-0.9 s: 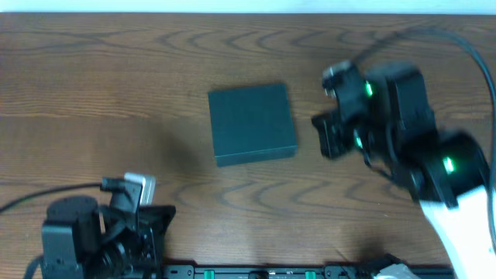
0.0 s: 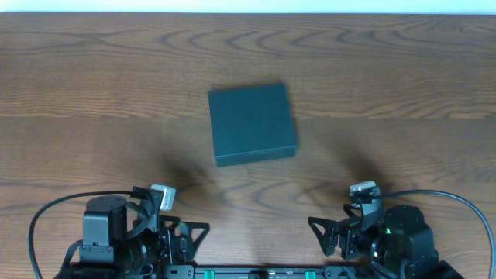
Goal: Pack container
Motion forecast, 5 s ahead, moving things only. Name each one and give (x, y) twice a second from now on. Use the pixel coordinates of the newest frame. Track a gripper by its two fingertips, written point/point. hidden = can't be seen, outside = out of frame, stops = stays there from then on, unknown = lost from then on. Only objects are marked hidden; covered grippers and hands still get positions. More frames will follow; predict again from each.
left gripper: (208, 226)/(177, 218) (197, 216)/(156, 212) (174, 177)/(115, 177) (160, 167)/(106, 177) (157, 169)/(105, 181) stops
right gripper: (308, 219)/(345, 206) (308, 217)/(344, 205) (308, 217)/(344, 205) (308, 217)/(344, 205) (308, 217)/(344, 205) (308, 217)/(344, 205) (308, 217)/(344, 205) (313, 209)/(352, 199) (307, 212)/(342, 202) stops

